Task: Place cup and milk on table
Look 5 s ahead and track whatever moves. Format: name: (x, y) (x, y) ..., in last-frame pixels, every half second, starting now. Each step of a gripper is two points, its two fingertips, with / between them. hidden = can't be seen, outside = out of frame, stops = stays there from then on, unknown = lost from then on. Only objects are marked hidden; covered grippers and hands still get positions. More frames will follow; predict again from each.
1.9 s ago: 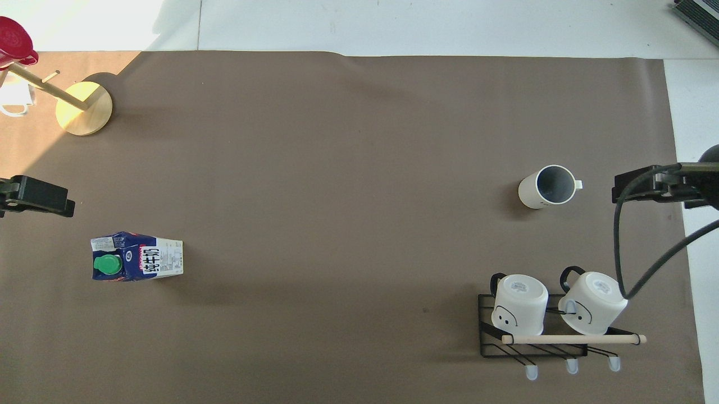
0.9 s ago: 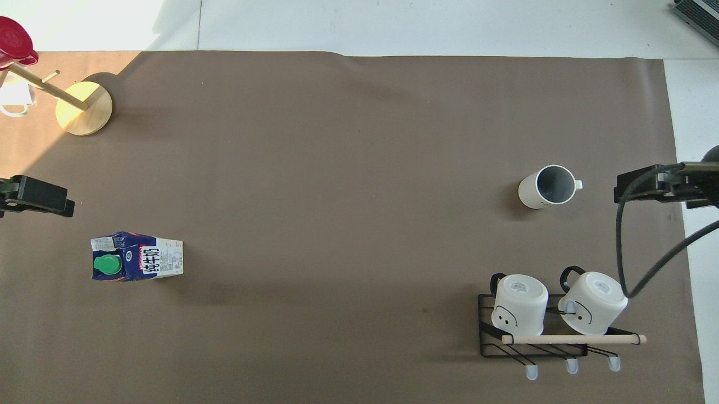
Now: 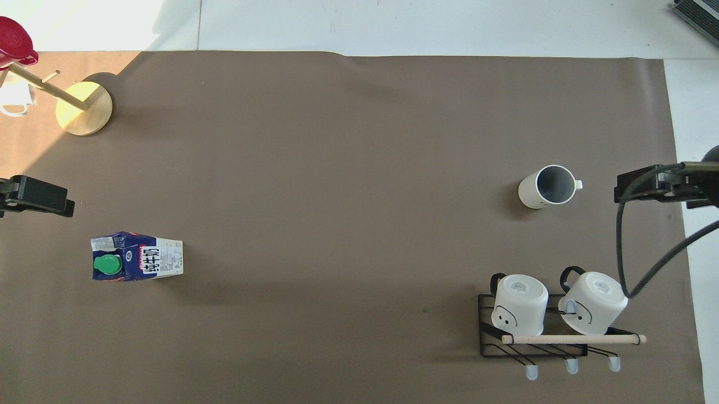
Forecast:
robot's right gripper: (689, 200)/(620, 195) (690, 200)/(621, 195) (695, 200)/(626, 194) (695, 200)/(626, 194) (695, 200)/(626, 194) (696, 200)/(626, 194) (696, 200)/(627, 194) (696, 199)/(627, 193) (696, 197)/(627, 191) (693, 183)/(625, 177) (662, 171)/(602, 165)

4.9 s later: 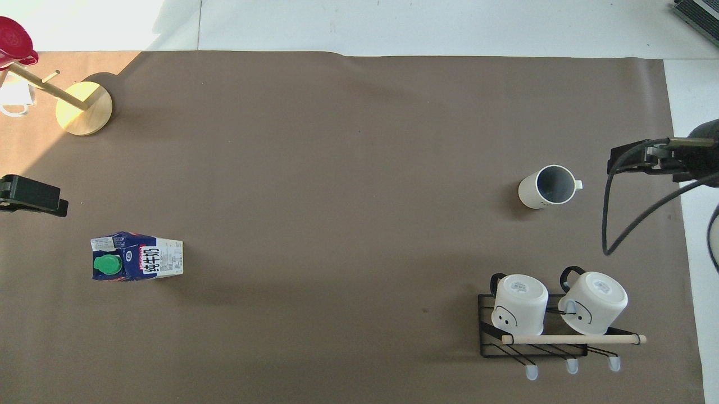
robot's left gripper: (62, 210)/outside (62, 210)/outside (56, 211)/outside (57, 211)/outside (57, 211)/outside (57, 211)/outside (57, 211)/outside (59, 215)/outside (81, 243)/(25, 247) (110, 248)/(58, 251) (128, 255)/(77, 255)
robot's right gripper: (675, 174)/(612, 167) (618, 170)/(567, 165) (583, 179)/(538, 175) (551, 186)/(509, 183) (537, 192)/(512, 191) (526, 190)/(524, 190) (490, 171)/(488, 171) (407, 184)/(405, 184) (322, 216)/(320, 215) (284, 241)/(282, 241) (281, 249)/(279, 249)

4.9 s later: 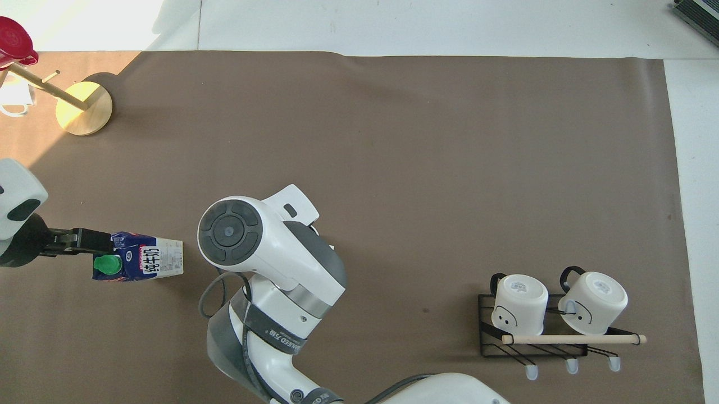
blue and white milk carton: (137, 257) (137, 257) (137, 257) (137, 257) (137, 257) (135, 258) (136, 256) (152, 250) (196, 252) (226, 244) (234, 243)
robot's left gripper: (128, 255)/(77, 255) (128, 250)/(77, 250) (139, 248)/(88, 246) (140, 259)/(92, 254) (147, 266)/(102, 260) (135, 265)/(103, 260) (128, 260)/(103, 257) (155, 252)/(129, 252) (195, 254)/(170, 255) (228, 245)/(205, 247) (237, 242)/(213, 245)
robot's right gripper: (282, 249)/(280, 248) (277, 253)/(272, 253) (289, 252)/(258, 248) (315, 230)/(268, 220) (426, 203)/(376, 184) (554, 188)/(496, 171) (668, 179)/(598, 168) (700, 183)/(625, 176) (699, 198)/(624, 193) (691, 199)/(618, 196) (691, 199)/(618, 196)

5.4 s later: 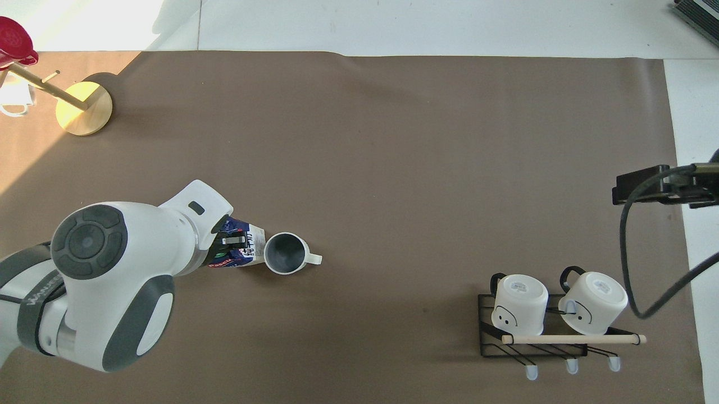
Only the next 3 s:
robot's left gripper: (237, 243)/(213, 246) (246, 241)/(200, 247) (238, 235)/(189, 241) (183, 235)/(125, 241) (83, 233)/(18, 235) (83, 247)/(18, 248) (88, 248)/(22, 248)

